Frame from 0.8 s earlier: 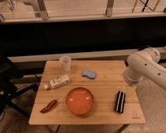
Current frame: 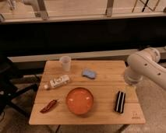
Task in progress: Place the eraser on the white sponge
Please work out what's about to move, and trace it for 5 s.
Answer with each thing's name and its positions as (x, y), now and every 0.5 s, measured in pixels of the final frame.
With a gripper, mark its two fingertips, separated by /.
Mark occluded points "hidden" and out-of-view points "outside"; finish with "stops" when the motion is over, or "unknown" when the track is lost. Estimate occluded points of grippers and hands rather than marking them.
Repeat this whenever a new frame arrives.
robot's right gripper: (127, 97)/(122, 79) (127, 97)/(122, 79) (127, 97)/(122, 79) (127, 97)/(122, 79) (127, 100)/(121, 82) (127, 104)/(119, 85) (126, 106)/(117, 88) (125, 107)/(115, 90) (125, 109)/(114, 93) (125, 111)/(114, 95) (125, 111)/(113, 96)

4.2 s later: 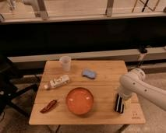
robot's right gripper: (125, 109)/(114, 93) (125, 111)/(114, 95) (126, 111)/(113, 97) (126, 112)/(113, 98) (126, 113)/(113, 99) (126, 113)/(113, 99) stops

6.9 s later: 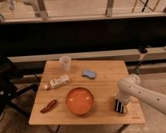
robot's right gripper: (127, 114)/(113, 100) (127, 114)/(113, 100) (127, 114)/(113, 100) (127, 114)/(113, 100) (127, 114)/(113, 100) (127, 114)/(113, 100) (128, 116)/(113, 101) (127, 117)/(113, 103) (127, 119)/(111, 106) (123, 118)/(108, 105) (121, 115)/(106, 102)

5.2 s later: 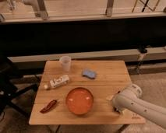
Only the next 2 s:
robot's right gripper: (121, 114)/(106, 100) (123, 113)/(108, 99) (124, 112)/(109, 99) (125, 111)/(110, 98) (125, 111)/(110, 98)

